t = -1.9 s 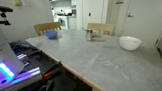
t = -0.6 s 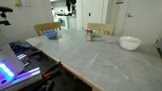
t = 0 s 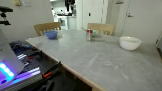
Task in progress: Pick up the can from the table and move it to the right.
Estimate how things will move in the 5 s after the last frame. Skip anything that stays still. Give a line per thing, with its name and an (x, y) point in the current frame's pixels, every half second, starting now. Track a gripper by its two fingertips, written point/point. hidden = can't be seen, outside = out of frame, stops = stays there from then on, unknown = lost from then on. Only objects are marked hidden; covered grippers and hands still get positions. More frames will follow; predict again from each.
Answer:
gripper: (73, 10)/(69, 11) (74, 11)/(70, 12) (85, 16)/(79, 17) (92, 18)/(85, 19) (89, 22)/(83, 22) (90, 27)/(84, 26) (90, 29)/(84, 29) (89, 30)/(84, 30) stops

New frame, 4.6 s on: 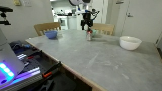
silver and red soda can: (89, 35) (89, 35) (89, 35) (89, 35) (91, 34) (91, 34) (91, 34) (91, 34) (92, 35) (93, 35) (94, 34)
gripper: (89, 31)/(83, 30) (89, 31)/(83, 30) (91, 31)/(85, 30) (90, 31)/(86, 30) (89, 31)/(87, 31) (89, 31)/(87, 31) (92, 29)/(87, 29) (94, 29)/(88, 28) (96, 31)/(91, 31) (96, 31)/(92, 30) (98, 30)/(94, 30)

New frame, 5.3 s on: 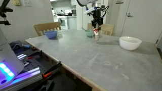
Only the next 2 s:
silver and red soda can: (96, 34) (102, 37) (114, 42) (117, 44) (119, 46)
gripper: (100, 30)/(95, 30) (106, 32)/(102, 32) (120, 37)/(114, 36) (126, 41)/(119, 40) (129, 41)/(120, 40)

